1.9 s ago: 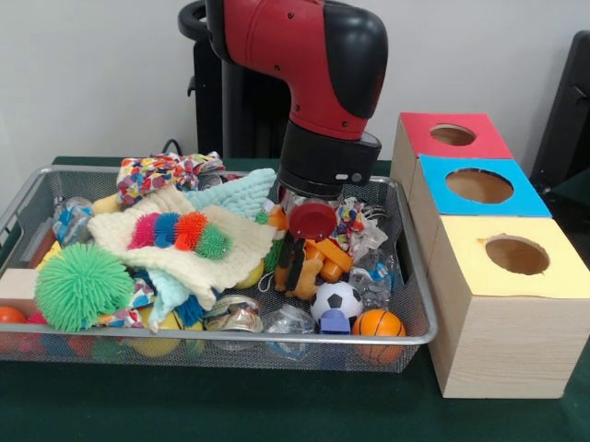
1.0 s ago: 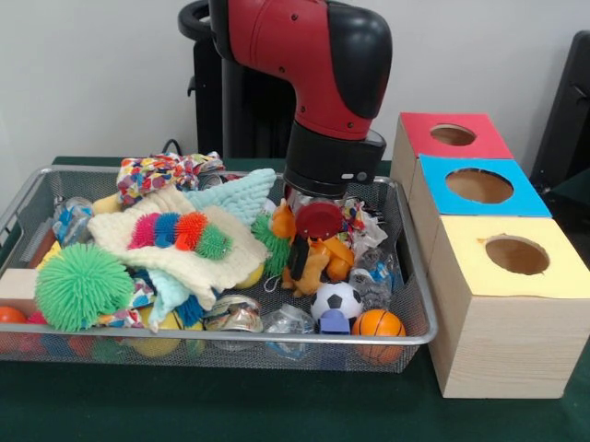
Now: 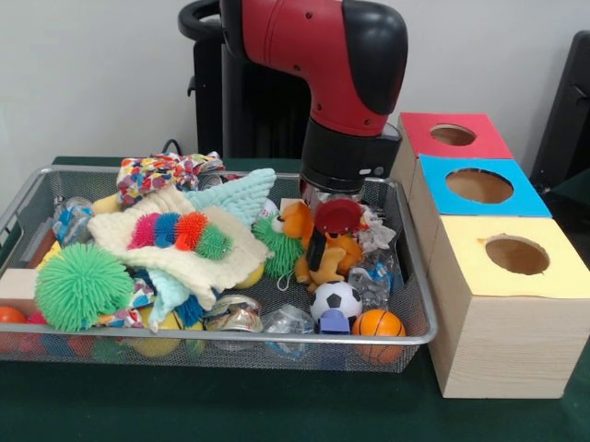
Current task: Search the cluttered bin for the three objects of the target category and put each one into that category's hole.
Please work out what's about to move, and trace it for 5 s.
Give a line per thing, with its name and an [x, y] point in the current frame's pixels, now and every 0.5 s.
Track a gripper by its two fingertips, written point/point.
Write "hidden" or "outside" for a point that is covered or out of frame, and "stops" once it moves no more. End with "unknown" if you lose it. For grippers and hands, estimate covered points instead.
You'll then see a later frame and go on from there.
gripper: [307, 262]/[307, 262] [311, 242]/[311, 242] [293, 236]/[293, 236] [277, 251]/[273, 244] [278, 262]/[265, 238] [277, 264]/[264, 241] [289, 271]/[276, 250] [311, 269]/[298, 249] [328, 262]/[315, 242] [342, 260]/[329, 241] [343, 276]/[331, 256]

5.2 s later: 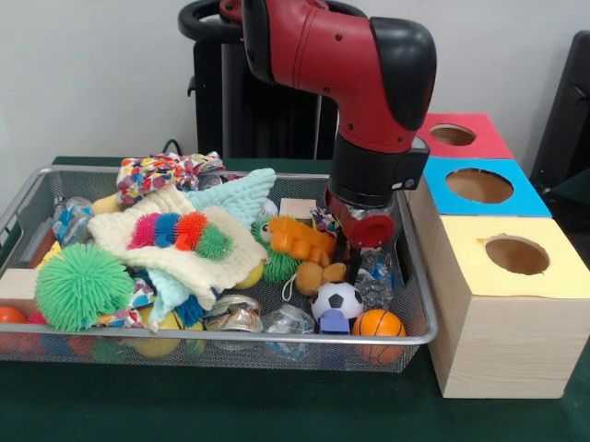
tan plush monkey: [324, 278] [325, 276] [329, 263] [328, 222] [326, 207] [328, 194] [351, 175] [382, 160] [415, 147] [439, 135] [433, 124]
long orange building block: [309, 243] [310, 243] [308, 233] [303, 273] [298, 283] stops
gripper: [342, 280]/[331, 262] [340, 270]/[340, 270] [346, 251]/[346, 251] [348, 211]/[348, 211] [345, 196]/[345, 196] [349, 184]/[349, 184] [369, 164]/[369, 164] [389, 150]/[389, 150] [434, 140]/[434, 140] [455, 127]/[455, 127] [449, 117]/[449, 117]

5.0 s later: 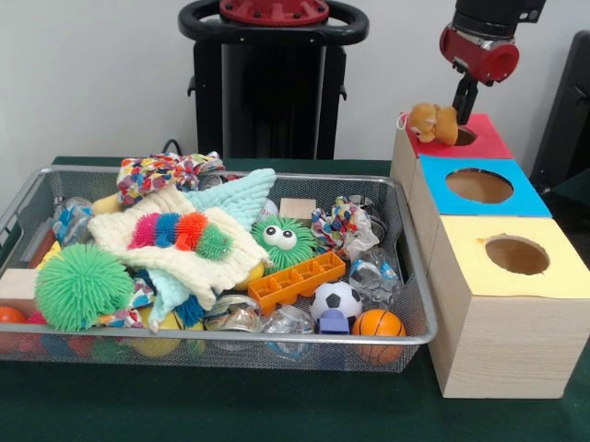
tan plush monkey: [433, 124] [431, 122] [433, 121] [437, 122] [440, 122] [444, 121] [448, 121] [443, 122] [436, 122] stops
gripper: [452, 117]/[452, 117] [444, 122]/[444, 122] [447, 125]/[447, 125] [451, 130]/[451, 130] [452, 134]/[452, 134] [458, 129]/[458, 129] [467, 125]/[467, 125] [460, 126]/[460, 126] [455, 127]/[455, 127] [459, 133]/[448, 122] [461, 134]/[447, 121]

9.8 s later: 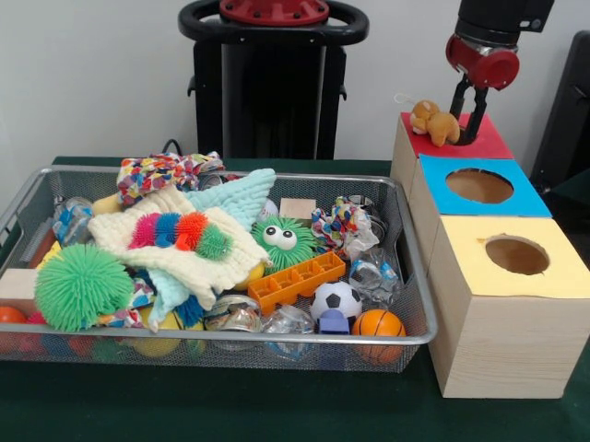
gripper: [461, 131]/[447, 118] [457, 128]/[450, 121] [451, 125]/[451, 125] [451, 125]/[451, 125] [453, 126]/[453, 126] [454, 126]/[454, 126] [458, 125]/[458, 125] [464, 124]/[464, 124] [472, 130]/[457, 118] [471, 130]/[456, 118] [459, 121]/[445, 108]

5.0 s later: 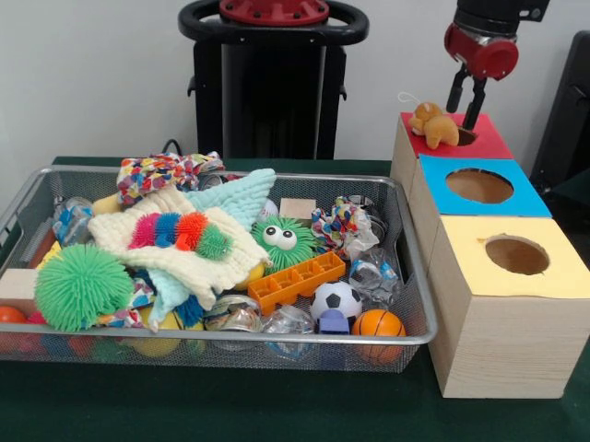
gripper: [459, 121]/[445, 108] [461, 89]/[447, 75] [469, 69]/[454, 56] [435, 70]/[424, 57] [406, 73]/[397, 60] [393, 79]/[384, 65] [398, 90]/[387, 77] [391, 101]/[382, 87] [397, 106]/[387, 92] [401, 109]/[390, 95] [405, 116]/[393, 102]

